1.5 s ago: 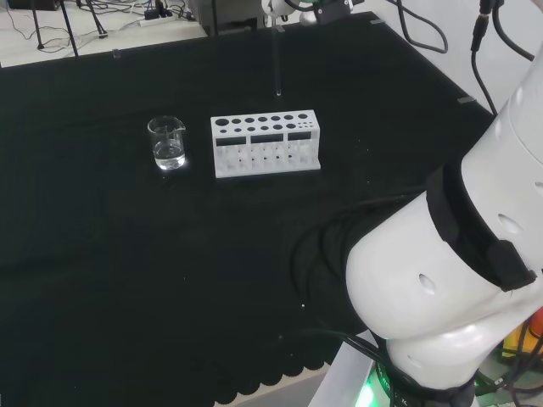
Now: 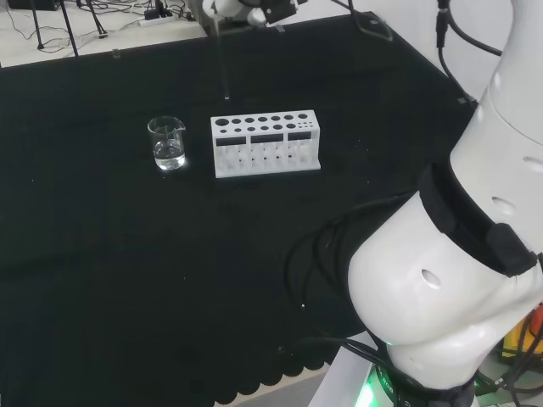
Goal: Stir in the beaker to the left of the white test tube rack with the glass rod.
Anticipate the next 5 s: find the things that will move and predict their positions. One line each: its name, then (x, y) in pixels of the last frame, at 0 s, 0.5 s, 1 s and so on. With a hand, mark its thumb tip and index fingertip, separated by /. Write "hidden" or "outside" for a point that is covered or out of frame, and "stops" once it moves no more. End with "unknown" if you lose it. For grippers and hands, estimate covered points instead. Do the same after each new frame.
glass stirring rod: (220, 47) (187, 56) (170, 62) (159, 74) (156, 86) (155, 99) (155, 108) (159, 107) stops
five-fingered robot hand: (216, 14)/(210, 7) (187, 22)/(180, 15) (170, 28)/(162, 21) (157, 37)/(150, 30) (153, 50)/(146, 43) (151, 63)/(144, 56) (150, 74)/(143, 67) (156, 73)/(148, 66) stops

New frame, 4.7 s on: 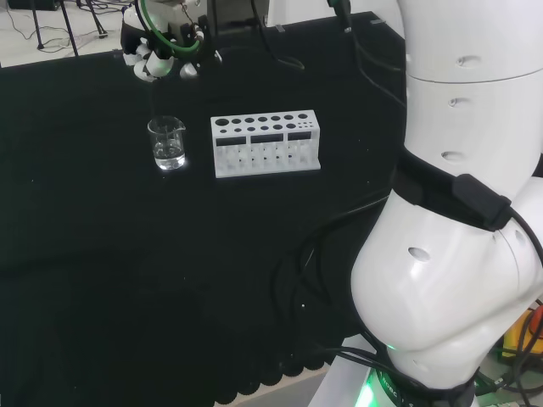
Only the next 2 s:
glass stirring rod: (154, 108) (166, 107) (156, 112) (164, 106) (168, 102)
five-fingered robot hand: (149, 73)/(142, 66) (164, 72)/(156, 65) (153, 77)/(144, 71) (163, 71)/(155, 65) (170, 67)/(162, 61)

